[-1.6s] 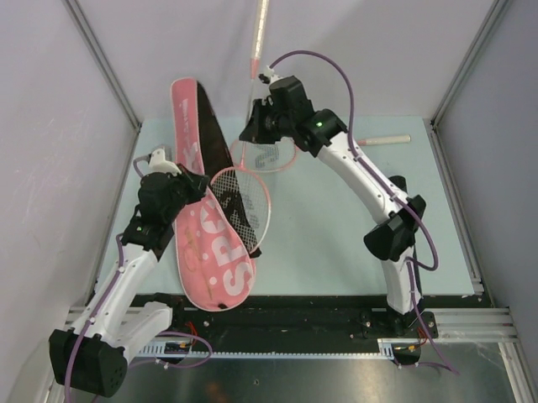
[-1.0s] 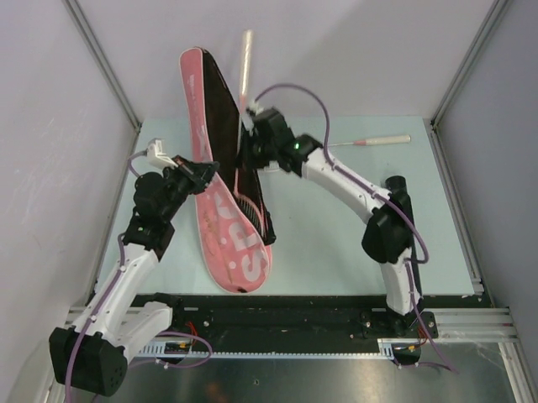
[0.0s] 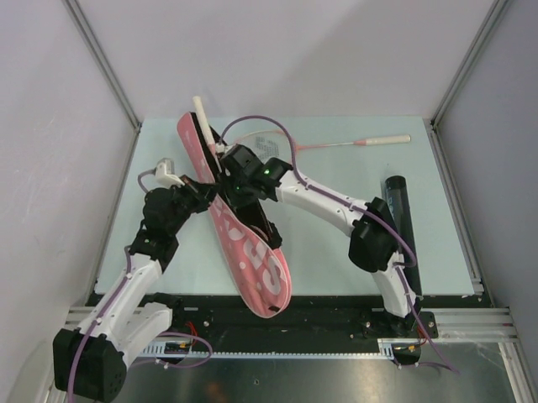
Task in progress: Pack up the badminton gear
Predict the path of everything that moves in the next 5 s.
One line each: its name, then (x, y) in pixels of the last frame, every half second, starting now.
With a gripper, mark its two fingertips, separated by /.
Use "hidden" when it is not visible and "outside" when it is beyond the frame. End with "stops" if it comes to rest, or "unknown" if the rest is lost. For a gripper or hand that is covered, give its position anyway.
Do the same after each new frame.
pink racket bag: (242, 224) (234, 230) (225, 236) (221, 232) (220, 228) (220, 231) (217, 223) (208, 215) (209, 221) stops
pink badminton racket: (236, 212) (231, 220) (226, 228) (221, 227) (217, 226) (216, 235) (215, 227) (208, 225) hidden hidden hidden
robot's left gripper: (217, 183)/(217, 183) (214, 184)/(214, 184) (216, 184)/(216, 184) (211, 184)/(211, 184) (198, 189)/(198, 189) (192, 202)/(196, 199) (192, 204)/(210, 191) (197, 194)/(197, 194) (193, 192)/(193, 192) stops
robot's right gripper: (228, 207)/(236, 204) (250, 186)/(269, 181) (245, 205)/(259, 209) (239, 202)/(239, 202) (227, 189)/(227, 189) (229, 202)/(229, 202) (215, 194)/(215, 194) (206, 185)/(224, 177) (280, 106)/(304, 121) (307, 133)/(326, 141) (302, 146)/(319, 151)

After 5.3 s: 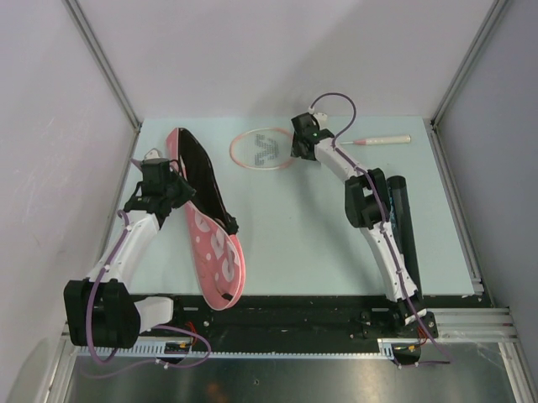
pink racket bag: (209, 221) (208, 219) (206, 216) (203, 213) (201, 211) (200, 209) (200, 208) (205, 205) (214, 202) (218, 198) (220, 197)
pink badminton racket: hidden (203, 228) (201, 224) (198, 223) (197, 221) (196, 220) (196, 219) (202, 215) (211, 213) (215, 212) (218, 213)
pink badminton racket: (306, 146) (306, 146) (308, 153) (317, 183) (318, 184) (321, 187) (319, 189) (306, 155) (269, 112) (248, 106) (230, 151)
robot's left gripper: (192, 190)/(192, 190) (191, 189)/(191, 189) (187, 188)/(187, 188) (186, 186)/(186, 186) (183, 186)/(183, 186) (183, 185)/(183, 185) (183, 185)/(183, 185) (190, 182)/(190, 182) (205, 184)/(205, 184) (210, 184)/(210, 184) (210, 184)/(210, 184)
robot's right gripper: (301, 155)/(321, 159) (283, 150)/(305, 152) (284, 174)/(304, 172) (310, 206)/(334, 203) (321, 157)/(340, 173) (334, 178)/(343, 188) (335, 180)/(335, 180) (313, 136)/(313, 136) (271, 75)/(271, 75) (244, 84)/(244, 84) (226, 143)/(226, 143)

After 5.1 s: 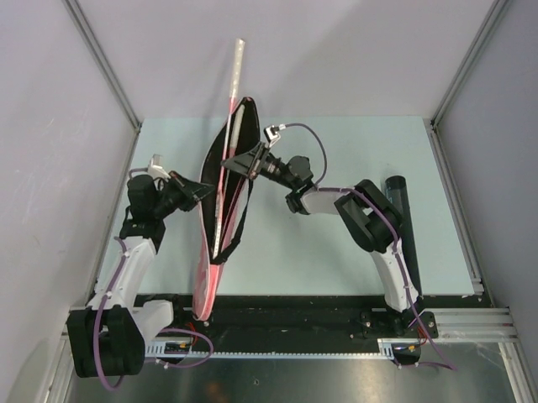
pink racket bag: (220, 197) (219, 222) (219, 225) (220, 227) (223, 231) (228, 239) (231, 250) (228, 256) (230, 246) (230, 237) (232, 237)
pink badminton racket: (219, 213) (217, 222) (216, 225) (218, 228) (221, 232) (226, 239) hidden hidden hidden hidden (230, 236)
pink badminton racket: (224, 168) (225, 211) (222, 215) (222, 218) (225, 222) (229, 230) (233, 236) (230, 240) (232, 232) (233, 226) (233, 232)
robot's left gripper: (213, 186)/(213, 186) (208, 185)/(208, 185) (210, 185)/(210, 185) (213, 187)/(213, 187) (218, 190)/(218, 190) (230, 196)/(230, 196) (233, 187)/(237, 184) (225, 171)/(237, 167) (232, 156)/(232, 156) (238, 144)/(238, 144) (245, 145)/(245, 145)
robot's right gripper: (222, 161)/(222, 161) (231, 202)/(231, 202) (259, 160)/(271, 167) (236, 152)/(248, 155) (243, 148)/(243, 149) (246, 158)/(248, 160) (239, 160)/(242, 162) (235, 164)/(237, 166) (236, 155)/(238, 157) (238, 150)/(240, 152) (245, 162)/(247, 164)

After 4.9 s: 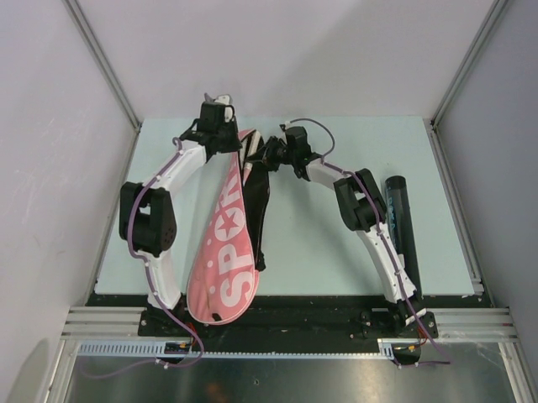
pink racket bag: (230, 238) (237, 232) (235, 225) (238, 227) (240, 228) (242, 223) (276, 204) (282, 235) (289, 214) (284, 209) (278, 205)
pink badminton racket: (233, 232) hidden (237, 220) hidden hidden hidden hidden hidden hidden hidden hidden
robot's left gripper: (241, 144)/(241, 144) (249, 137)/(249, 137) (243, 131)/(243, 131) (240, 131)/(242, 131) (225, 159)/(235, 158) (205, 181)/(221, 179) (184, 183)/(198, 171) (201, 195)/(206, 179) (210, 175)/(218, 164) (225, 174)/(233, 155) (229, 175)/(229, 175)
robot's right gripper: (246, 162)/(248, 164) (235, 154)/(240, 159) (270, 186)/(286, 188) (275, 210)/(287, 214) (255, 197)/(266, 204) (248, 192)/(248, 192) (264, 168)/(265, 168) (259, 202)/(259, 202) (270, 184)/(270, 183) (262, 186)/(262, 185) (252, 202)/(258, 183)

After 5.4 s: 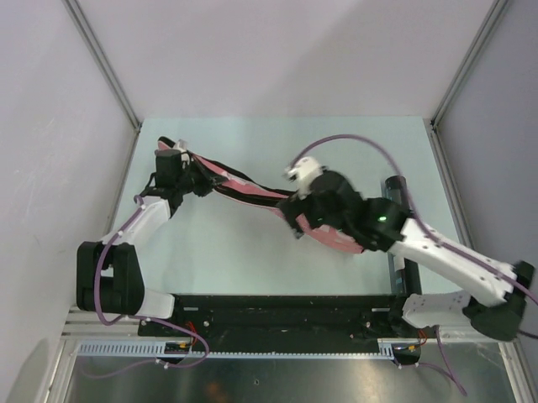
pink racket bag: (273, 201) (273, 201) (273, 201) (274, 203) (280, 209) (283, 213) (285, 213) (286, 213) (288, 215) (286, 216) (282, 216)
robot's left gripper: (225, 179)/(225, 179) (224, 180)/(224, 180) (224, 181)/(224, 181) (224, 182)/(224, 182) (221, 184)/(224, 182) (240, 182)/(248, 183) (317, 189)/(322, 205) (327, 195)/(329, 212) (333, 201)/(335, 211) (332, 211)/(332, 211) (326, 210)/(326, 210)
robot's right gripper: (287, 218)/(313, 196) (328, 200)/(348, 202) (312, 203)/(328, 203) (303, 207)/(313, 203) (324, 198)/(324, 198) (325, 196)/(325, 196) (328, 195)/(328, 195) (329, 195)/(329, 195) (330, 196)/(330, 196) (341, 195)/(344, 196) (337, 213)/(354, 207)

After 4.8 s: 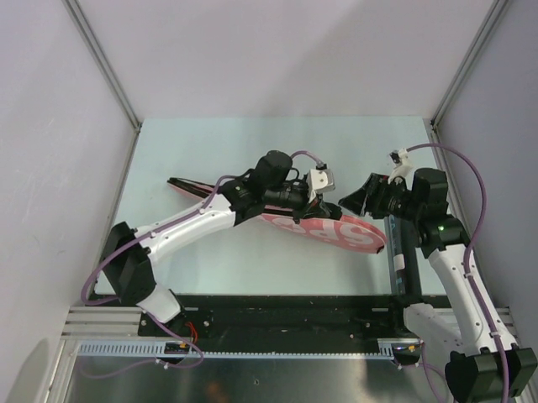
pink racket bag: (285, 217) (279, 214) (275, 213) (274, 212) (274, 211) (275, 209) (276, 208) (281, 208) (284, 210) stops
robot's left gripper: (330, 213)/(330, 213) (322, 208)/(322, 208) (317, 205)/(317, 205) (301, 198)/(304, 201) (317, 210)/(323, 214) (324, 208)/(330, 211) (328, 209)/(333, 212) (329, 206)/(329, 206) (267, 193)/(267, 193) (177, 188)/(177, 188) (202, 191)/(221, 178)
robot's right gripper: (340, 201)/(352, 202) (330, 222)/(348, 212) (334, 218)/(334, 218) (336, 216)/(336, 216) stops

